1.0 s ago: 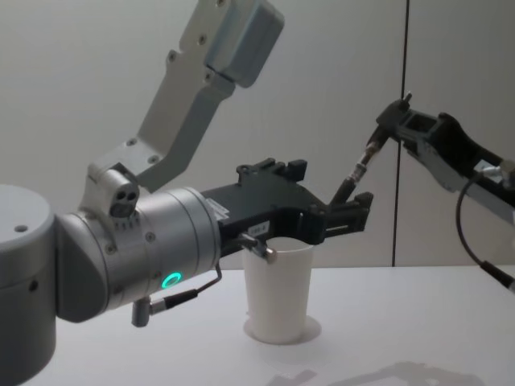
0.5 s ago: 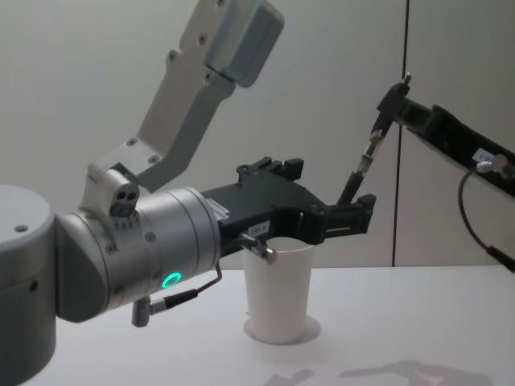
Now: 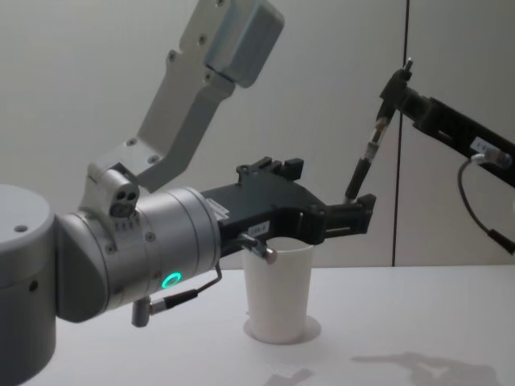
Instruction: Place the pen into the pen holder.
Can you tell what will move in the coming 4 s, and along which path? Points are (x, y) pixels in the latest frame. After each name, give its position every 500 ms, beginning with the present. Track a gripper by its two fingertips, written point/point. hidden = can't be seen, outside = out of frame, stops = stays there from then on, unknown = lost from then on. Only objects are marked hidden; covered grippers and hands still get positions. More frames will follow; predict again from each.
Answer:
black and silver pen: (377, 136) (372, 134) (359, 138) (339, 152) (321, 169) (299, 208) (289, 229) stops
right gripper: (389, 91)/(399, 78) (384, 91)/(395, 79) (370, 98)/(380, 86) (349, 114)/(358, 101) (330, 130)/(339, 119) (311, 137)/(331, 135) (303, 136)/(337, 142) (309, 135)/(352, 141) (328, 136)/(374, 139)

